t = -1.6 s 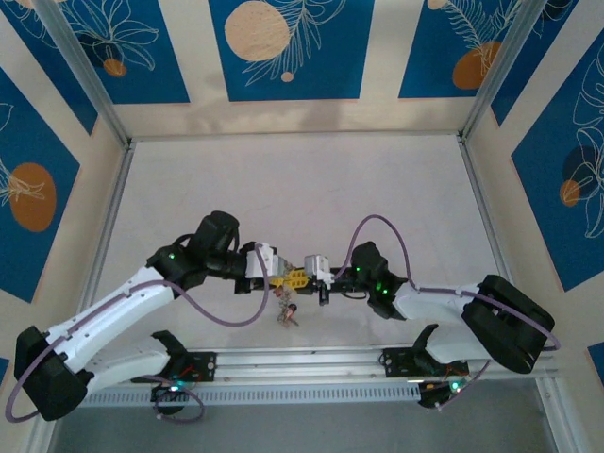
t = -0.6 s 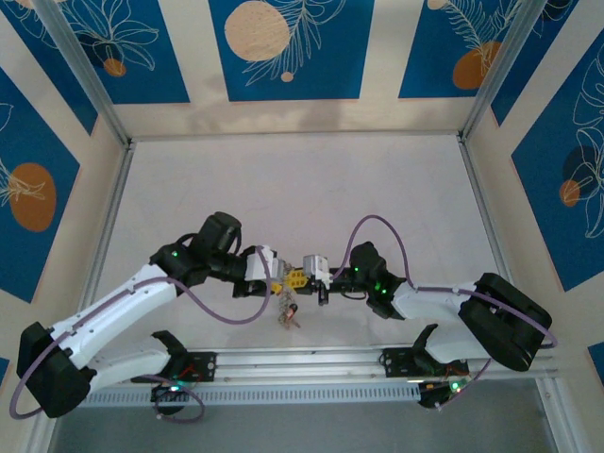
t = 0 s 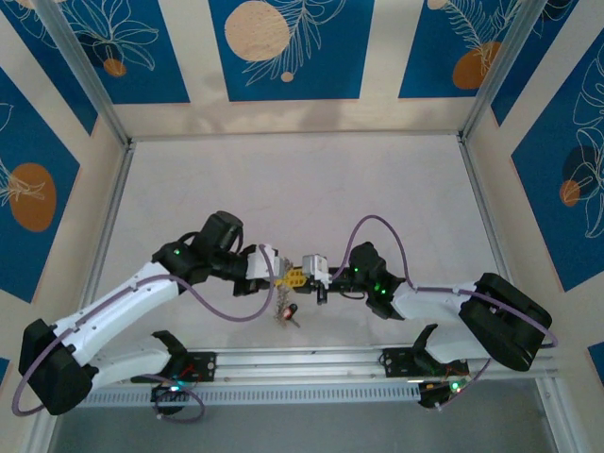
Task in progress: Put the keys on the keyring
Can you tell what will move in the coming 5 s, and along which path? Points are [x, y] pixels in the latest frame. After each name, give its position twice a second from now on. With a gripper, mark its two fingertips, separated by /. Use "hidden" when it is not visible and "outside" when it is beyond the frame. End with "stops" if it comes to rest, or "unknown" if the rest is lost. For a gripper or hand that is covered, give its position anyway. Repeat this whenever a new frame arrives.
robot's left gripper: [280, 279]/[280, 279] [273, 274]/[273, 274] [275, 275]/[275, 275] [276, 272]/[276, 278] [277, 273]/[276, 280] [274, 267]/[274, 278] [278, 269]/[278, 278] [278, 276]/[278, 276] [272, 267]/[272, 267] [274, 272]/[274, 272] [276, 274]/[276, 274]
robot's right gripper: [284, 279]/[284, 278] [287, 275]/[288, 267] [283, 280]/[284, 269] [280, 274]/[280, 273] [282, 273]/[282, 273] [283, 274]/[283, 273] [282, 276]/[282, 275] [283, 277]/[283, 276] [289, 282]/[291, 267] [283, 278]/[285, 268] [280, 275]/[280, 274]

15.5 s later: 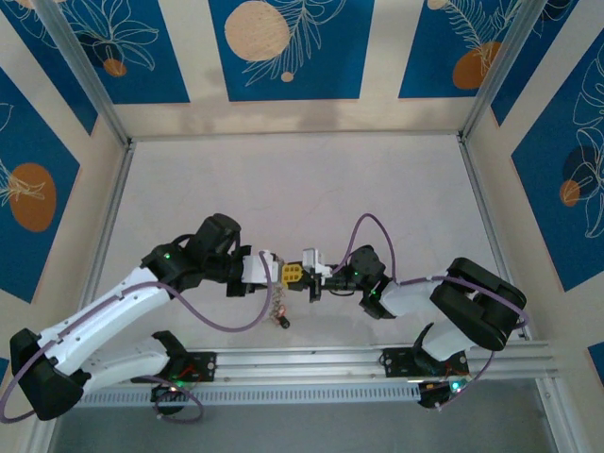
robot's right gripper: [277, 274]/[277, 273] [278, 277]/[278, 270] [277, 275]/[278, 263] [274, 277]/[275, 266] [274, 273]/[274, 270] [276, 273]/[277, 272] [278, 275]/[278, 274] [280, 275]/[280, 275] [281, 278]/[281, 271] [282, 282]/[283, 269] [285, 286]/[286, 273]

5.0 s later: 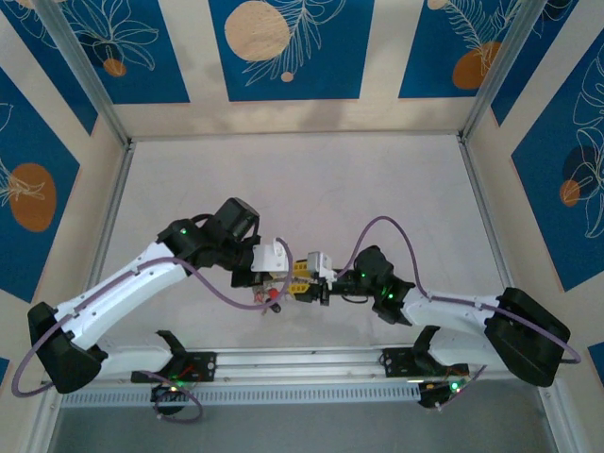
large metal keyring with keys: [273, 283] [272, 282] [273, 283] [274, 283] [276, 289] [281, 290] [289, 288] [297, 287] stops
robot's left gripper: [274, 273]/[274, 273] [275, 272]/[275, 272] [275, 270]/[275, 270] [271, 269]/[271, 269] [276, 276]/[276, 276] [276, 273]/[276, 280] [275, 269]/[278, 285] [280, 262]/[285, 283] [293, 267]/[298, 288] [292, 271]/[297, 287] [293, 275]/[294, 280]
robot's right gripper: [285, 286]/[286, 273] [281, 279]/[283, 271] [278, 273]/[279, 272] [283, 276]/[283, 275] [284, 280]/[284, 279] [289, 277]/[290, 276] [303, 270]/[303, 269] [307, 275]/[307, 274] [298, 273]/[298, 272] stops

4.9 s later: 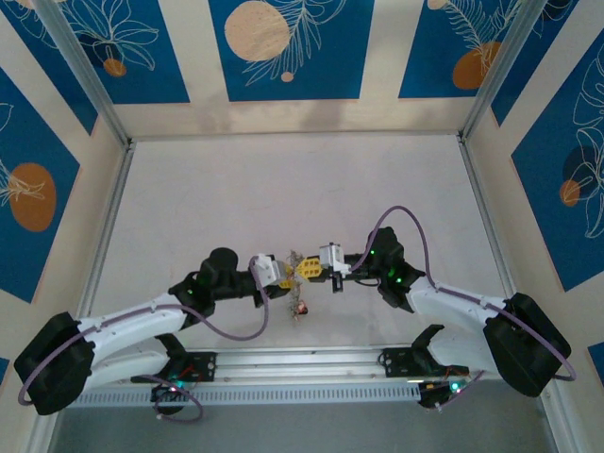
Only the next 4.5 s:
large metal keyring with keys: [296, 283] [294, 285] [290, 287] [284, 286] [287, 273] [296, 255] [311, 258] [318, 257] [313, 253] [309, 250]
robot's left gripper: [293, 273]/[295, 281] [290, 279]/[290, 279] [285, 272]/[286, 273] [279, 269]/[279, 269] [274, 246]/[274, 247] [282, 227]/[282, 227] [305, 234]/[305, 234] [307, 226]/[306, 226] [295, 219]/[295, 219] [283, 219]/[282, 221]
robot's right gripper: [297, 270]/[297, 269] [298, 270]/[298, 269] [298, 269]/[298, 268] [297, 271]/[298, 267] [319, 264]/[328, 239] [324, 265]/[342, 231] [350, 244]/[380, 222] [355, 247]/[385, 227] stops

